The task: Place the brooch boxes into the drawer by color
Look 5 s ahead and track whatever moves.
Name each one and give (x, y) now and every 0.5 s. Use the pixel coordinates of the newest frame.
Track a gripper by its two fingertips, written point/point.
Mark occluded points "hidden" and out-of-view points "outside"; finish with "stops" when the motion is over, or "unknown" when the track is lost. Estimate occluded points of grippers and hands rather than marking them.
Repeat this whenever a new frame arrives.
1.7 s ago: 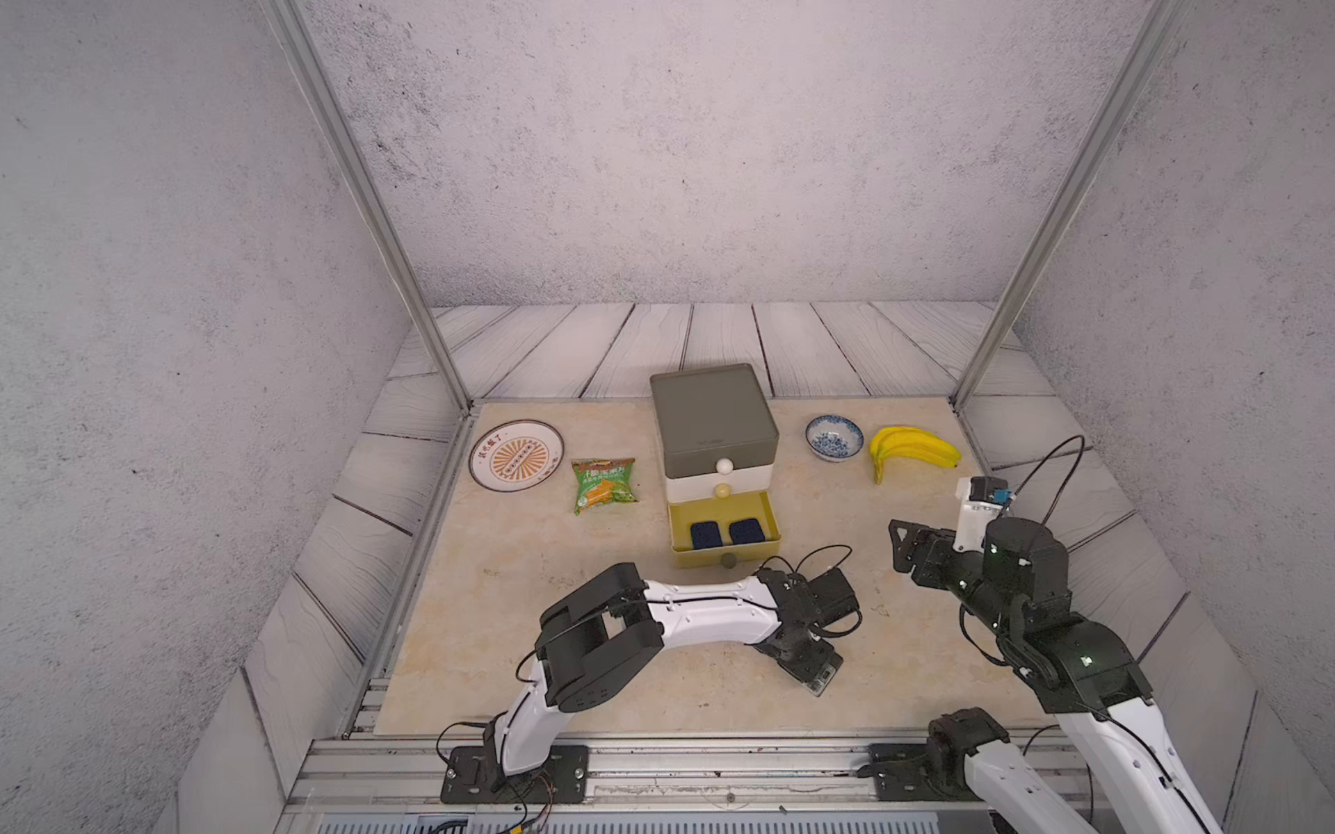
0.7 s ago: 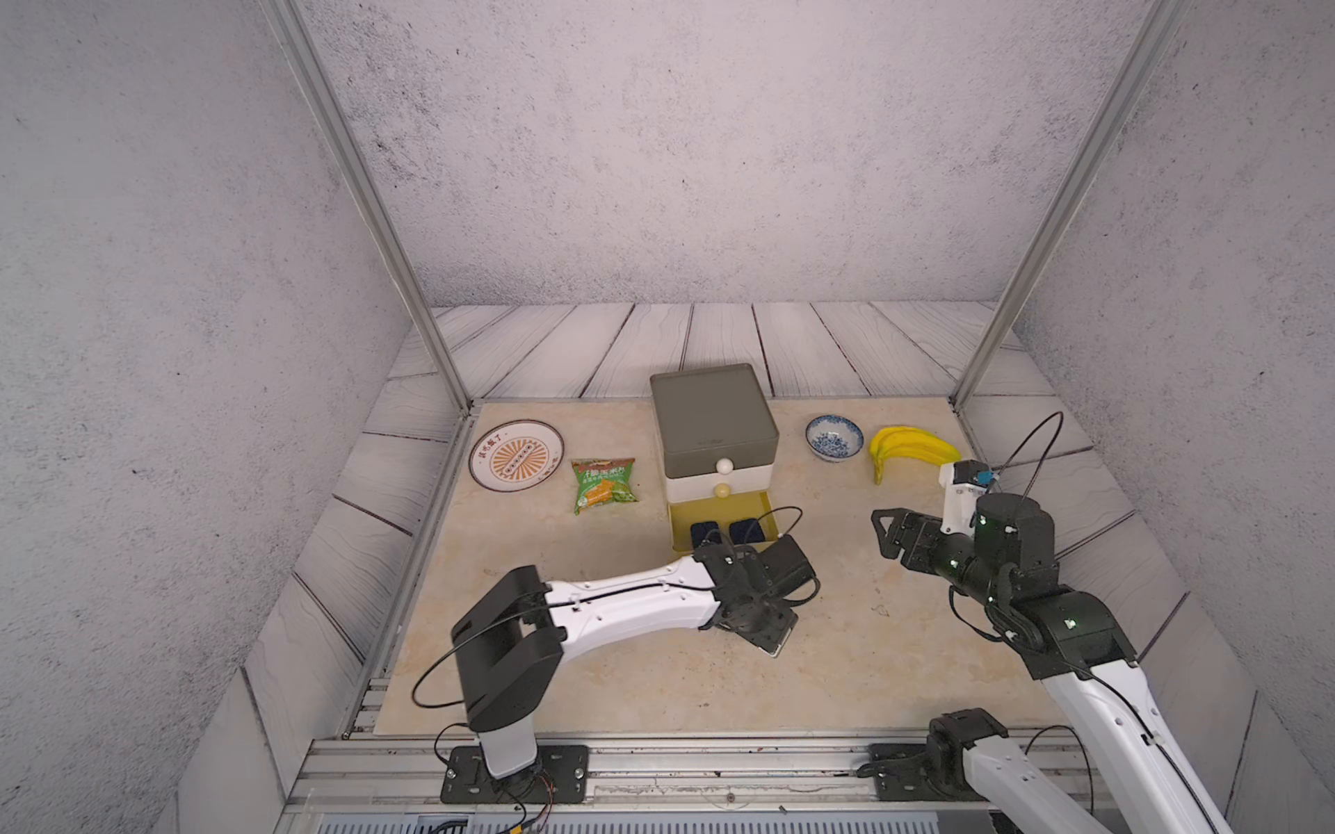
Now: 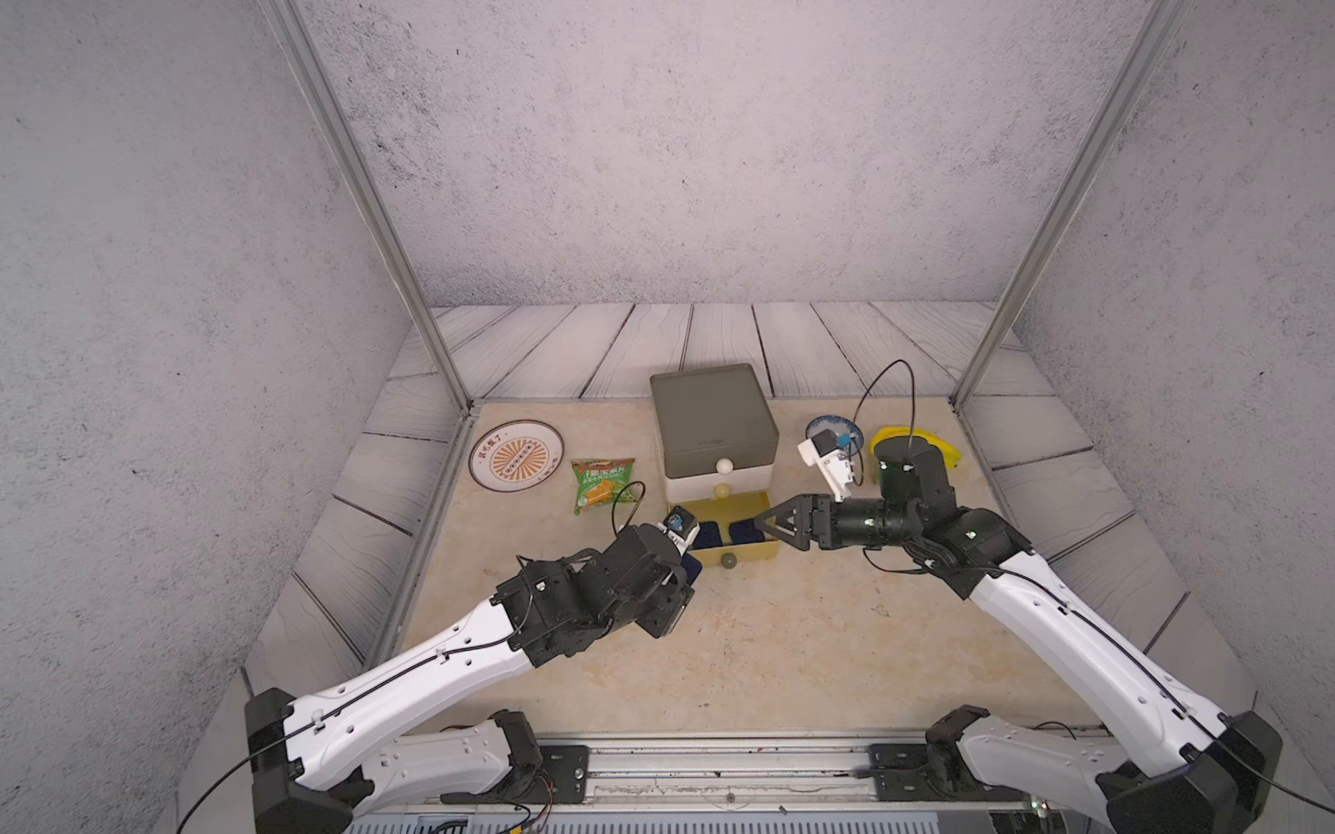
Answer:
dark blue brooch box: (686, 567) (701, 545) (716, 528) (731, 524) (743, 516) (744, 512) (741, 511) stops
robot's left gripper: (654, 566)/(687, 590) (652, 567)/(684, 593) (652, 567)/(683, 593) (649, 566)/(683, 594) (569, 530)/(629, 545) (568, 556)/(624, 559) (571, 562)/(626, 565) stops
robot's right gripper: (757, 520)/(778, 519) (694, 550)/(710, 549) (674, 563)/(687, 562) (675, 566)/(682, 565) (723, 525)/(734, 526) (742, 515)/(753, 519) (742, 507)/(752, 513) (739, 506)/(748, 513) (744, 496)/(766, 507) (752, 506)/(753, 506) (748, 512)/(750, 513)

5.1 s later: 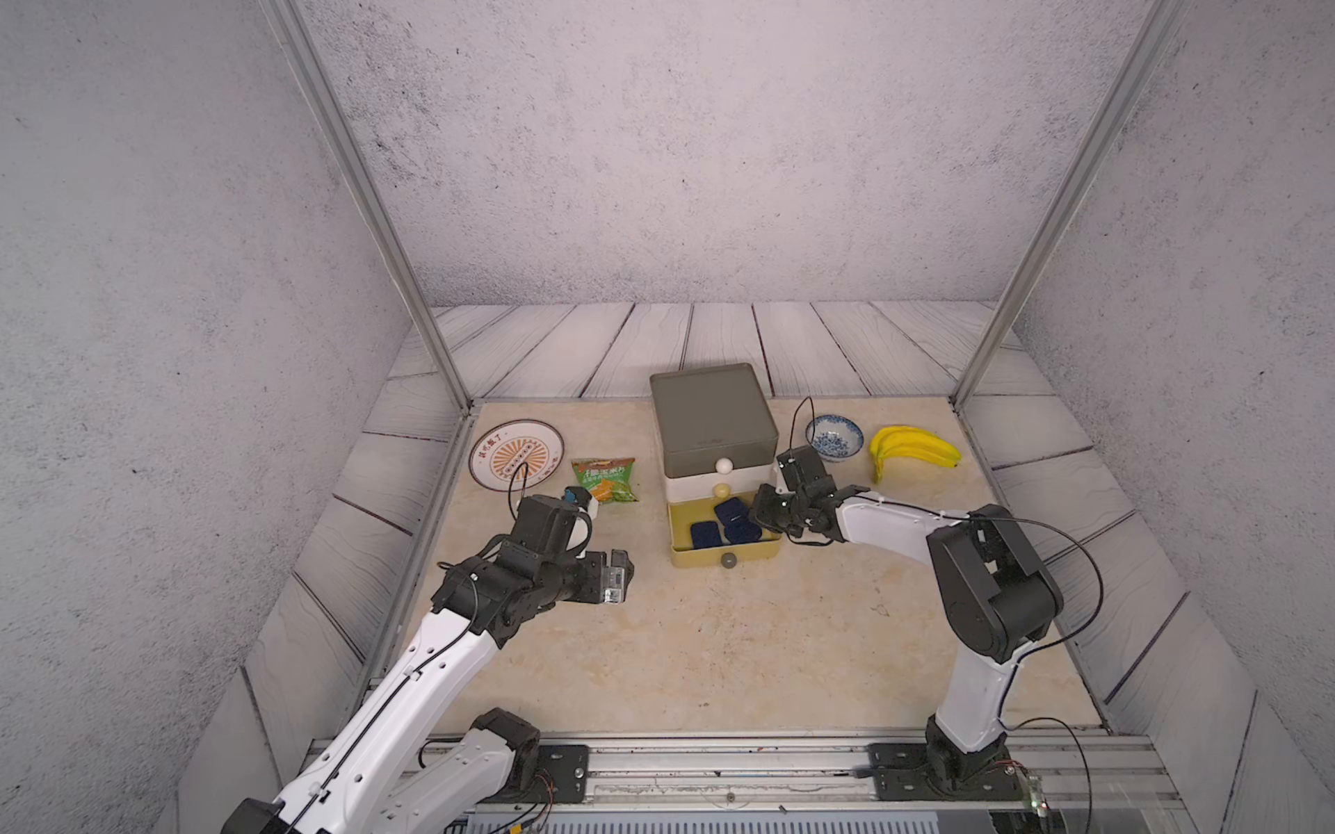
robot's right gripper: (748, 514)/(749, 514) (747, 511)/(749, 512) (745, 507)/(746, 508) (741, 499)/(742, 499) (739, 494)/(757, 501) (760, 546)/(784, 556) (733, 559)/(749, 569) (720, 558)/(733, 566) (720, 555)/(730, 560) (721, 538)/(732, 544) (719, 521)/(738, 530)

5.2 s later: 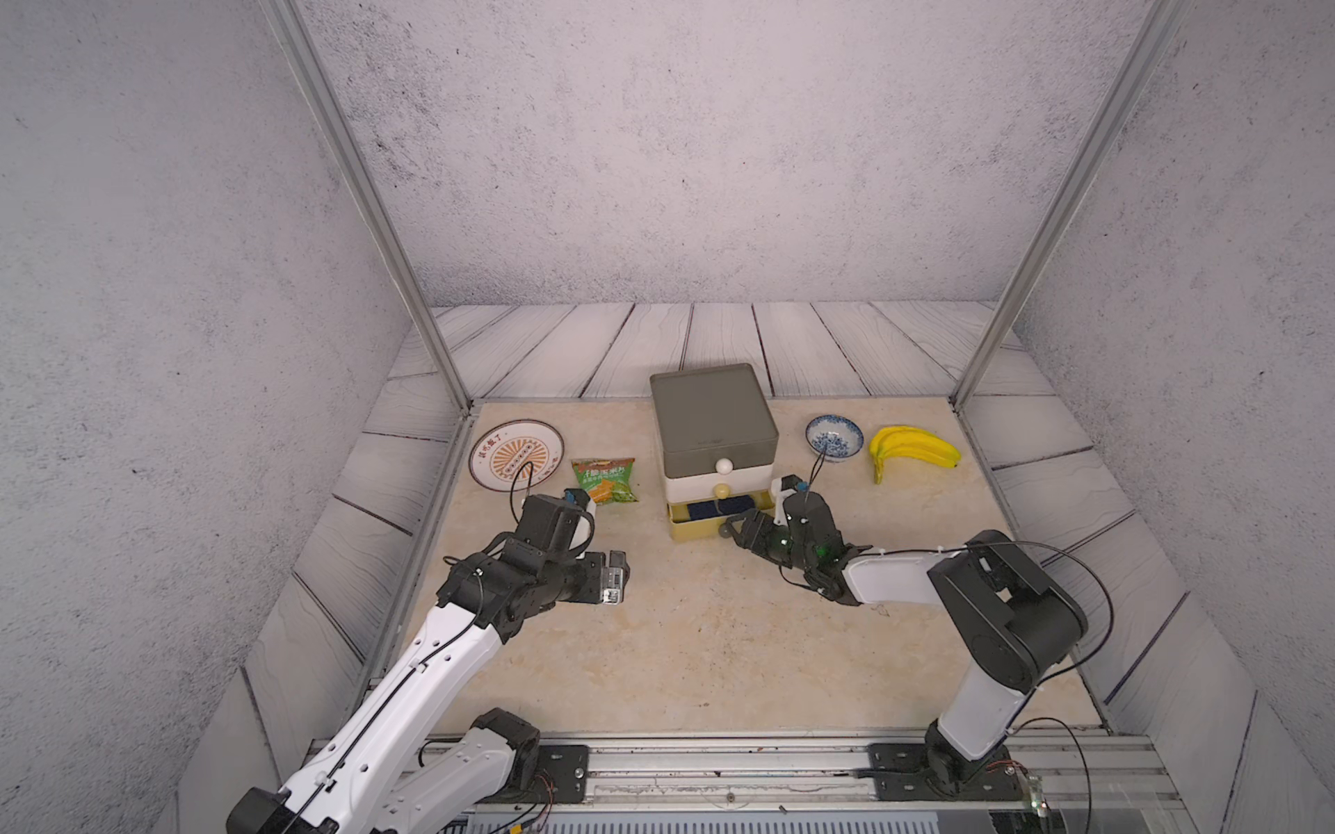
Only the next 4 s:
robot's left gripper: (572, 570)/(627, 572) (574, 569)/(629, 571) (571, 567)/(627, 569) (563, 559)/(619, 559) (488, 486)/(550, 474) (477, 513)/(533, 499) (494, 525)/(546, 519) (507, 520)/(557, 515) (504, 515)/(554, 509)
robot's right gripper: (727, 522)/(747, 532) (755, 529)/(756, 530) (744, 517)/(745, 518) (742, 510)/(745, 513) (761, 510)/(780, 525) (868, 474)/(913, 497) (930, 492)/(989, 519) (904, 513)/(960, 530) (884, 510)/(939, 519)

